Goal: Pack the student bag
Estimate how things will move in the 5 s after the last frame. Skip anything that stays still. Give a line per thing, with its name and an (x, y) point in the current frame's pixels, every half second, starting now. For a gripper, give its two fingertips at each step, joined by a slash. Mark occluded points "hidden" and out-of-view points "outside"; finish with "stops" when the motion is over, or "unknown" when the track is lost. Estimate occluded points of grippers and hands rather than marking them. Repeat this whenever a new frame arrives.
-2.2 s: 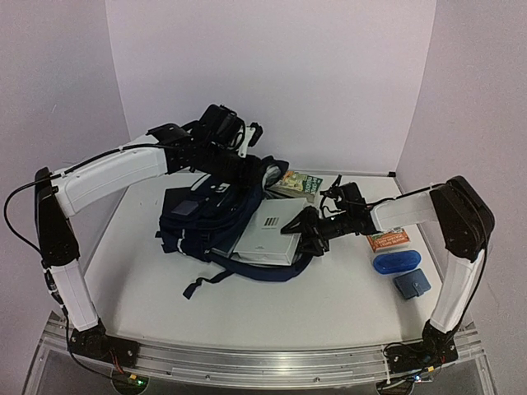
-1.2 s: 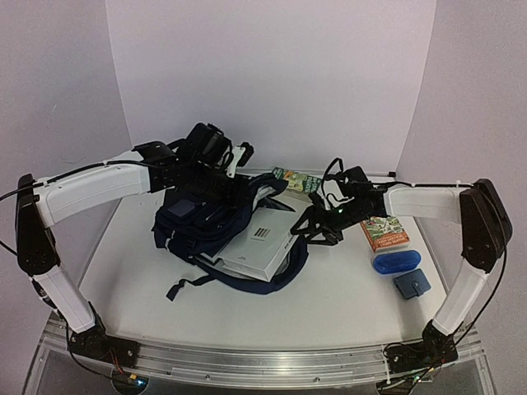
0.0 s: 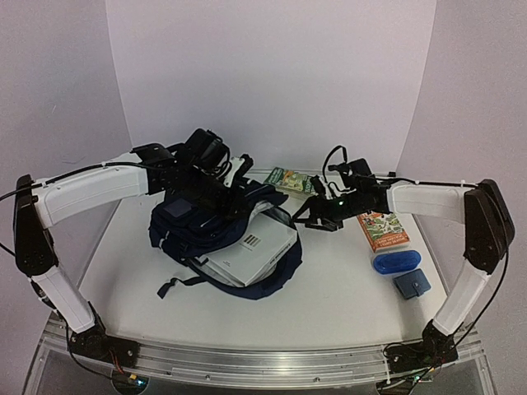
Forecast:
white book: (249, 249) (245, 251) (241, 252) (239, 252) (237, 252) (235, 252) (233, 251) (230, 247) (230, 247) (233, 251) (233, 251)
robot's left gripper: (245, 213)/(248, 214) (232, 224)/(246, 230) (254, 229)/(273, 244) (292, 248)/(302, 261) (285, 249)/(296, 260) (270, 243)/(285, 255) (264, 242)/(275, 250) (252, 245)/(261, 252) (246, 251)/(258, 259) (236, 267)/(251, 276) (229, 295)/(245, 307)
robot's right gripper: (293, 220)/(305, 226) (292, 237)/(302, 241) (284, 234)/(292, 241) (305, 228)/(312, 235) (290, 243)/(297, 251) (289, 247)/(289, 247) (291, 247)/(291, 247) (291, 248)/(291, 248) (292, 254)/(292, 254) (294, 261)/(294, 261) (294, 261)/(294, 261)

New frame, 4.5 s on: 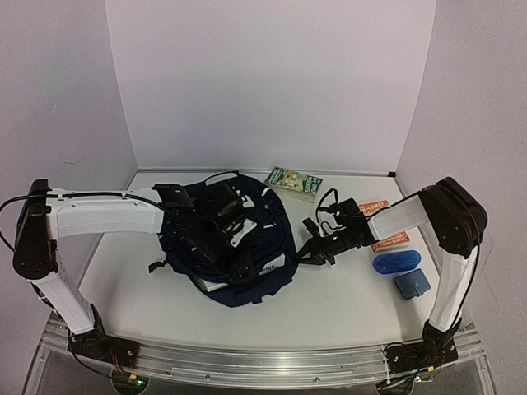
robot's left gripper: (236, 271)/(251, 280) (228, 294)/(245, 306) (225, 287)/(244, 304) (245, 286)/(262, 304) (263, 287)/(269, 293) (262, 288)/(264, 291) (261, 290)/(263, 294) (263, 291)/(265, 296) (266, 298)/(267, 303) (281, 292)/(281, 309) (277, 276)/(287, 301)
robot's right gripper: (294, 261)/(294, 261) (294, 261)/(294, 261) (294, 261)/(294, 261) (292, 261)/(292, 261) (290, 262)/(291, 263) (286, 263)/(291, 264) (292, 264)/(299, 264) (280, 270)/(285, 270) (269, 278)/(273, 278) (267, 276)/(274, 276) (284, 266)/(297, 266)

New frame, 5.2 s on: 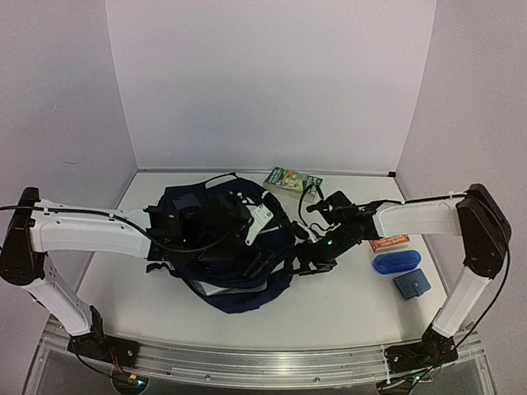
white book: (230, 257) (230, 257) (229, 257) (228, 255) (226, 254) (226, 254) (226, 253) (224, 254) (220, 256) (216, 258) (216, 258)
robot's left gripper: (257, 242)/(274, 261) (245, 248)/(266, 267) (228, 235)/(253, 248) (229, 239)/(254, 254) (227, 241)/(250, 255) (254, 240)/(278, 261) (244, 240)/(268, 255) (242, 239)/(267, 252) (239, 244)/(262, 259) (225, 249)/(245, 262) (246, 288)/(260, 304)
robot's right gripper: (284, 273)/(299, 274) (275, 276)/(293, 280) (267, 272)/(292, 274) (270, 272)/(285, 271) (284, 268)/(285, 268) (280, 266)/(280, 266) (281, 262)/(281, 262) (289, 256)/(289, 256) (287, 253)/(292, 257) (299, 255)/(308, 258) (283, 262)/(291, 262)

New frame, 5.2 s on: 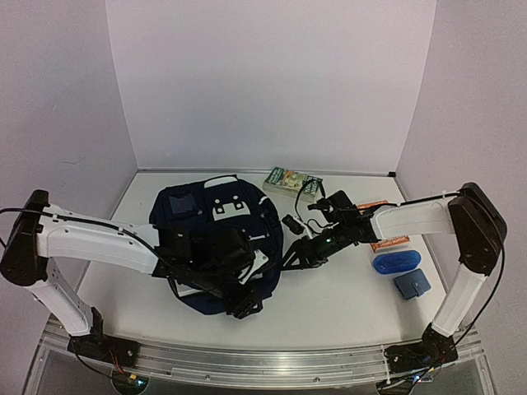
robot's left gripper: (243, 292)/(260, 309) (242, 279)/(264, 296) (243, 278)/(263, 291) (262, 277)/(269, 281) (267, 282)/(267, 283) (266, 290)/(266, 293) (268, 300)/(268, 310) (257, 289)/(270, 310) (243, 282)/(259, 306) (249, 275)/(267, 293) (238, 271)/(258, 282)
robot's right gripper: (280, 267)/(287, 267) (280, 267)/(287, 267) (280, 267)/(287, 267) (290, 255)/(298, 259) (293, 252)/(299, 255) (276, 271)/(283, 271) (269, 279)/(273, 278) (266, 273)/(274, 271) (264, 268)/(273, 266) (258, 268)/(267, 266) (251, 259)/(261, 258)

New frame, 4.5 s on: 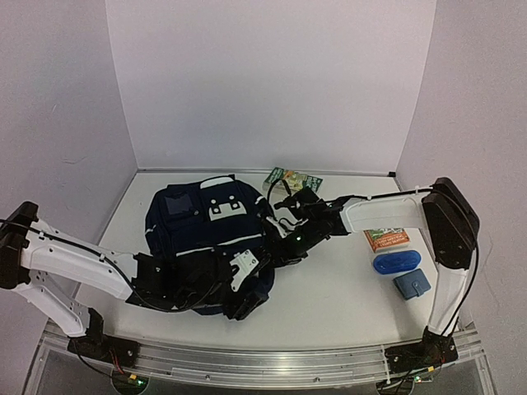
navy backpack: (211, 242) (208, 241) (204, 237) (202, 235) (201, 234) (201, 233) (200, 232) (199, 231) (202, 236) stops
white book: (210, 260) (207, 255) (204, 251) (201, 249) (201, 247) (200, 246) (200, 245) (199, 244) (205, 248) (209, 251) (210, 250)
robot's left gripper: (249, 277)/(265, 297) (237, 270)/(257, 281) (233, 279)/(255, 290) (215, 275)/(240, 284) (219, 279)/(241, 293) (218, 269)/(240, 287) (228, 276)/(248, 290) (228, 275)/(241, 290) (250, 277)/(256, 287) (269, 274)/(272, 280) (234, 267)/(247, 279)
robot's right gripper: (259, 268)/(268, 266) (252, 262)/(263, 260) (245, 253)/(256, 252) (243, 250)/(254, 250) (242, 255)/(254, 255) (241, 254)/(253, 254) (243, 257)/(252, 258) (243, 266)/(249, 268) (241, 258)/(250, 261) (245, 256)/(254, 259) (247, 257)/(256, 260)

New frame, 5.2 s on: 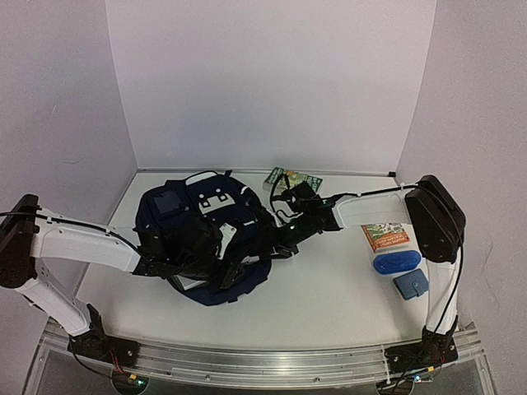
navy backpack: (204, 236) (204, 234) (204, 233) (203, 232) (202, 230) (200, 229) (200, 228) (199, 228) (199, 229) (192, 236) (183, 243)
white book: (210, 249) (210, 247) (209, 246) (207, 244) (205, 241) (203, 239) (203, 238) (203, 237) (202, 239) (196, 249) (189, 260)
robot's left gripper: (228, 263)/(243, 272) (235, 266)/(248, 272) (244, 260)/(261, 272) (240, 259)/(260, 268) (234, 262)/(254, 268) (227, 268)/(248, 276) (240, 274)/(242, 275) (239, 272)/(240, 273) (239, 275)/(240, 276) (242, 281)/(243, 284) (246, 282)/(247, 286)
robot's right gripper: (251, 254)/(260, 257) (249, 256)/(258, 259) (247, 254)/(258, 258) (245, 249)/(255, 254) (243, 249)/(254, 255) (242, 247)/(253, 254) (240, 245)/(249, 252) (247, 236)/(254, 243) (244, 238)/(249, 242) (238, 252)/(242, 255) (234, 256)/(238, 258)

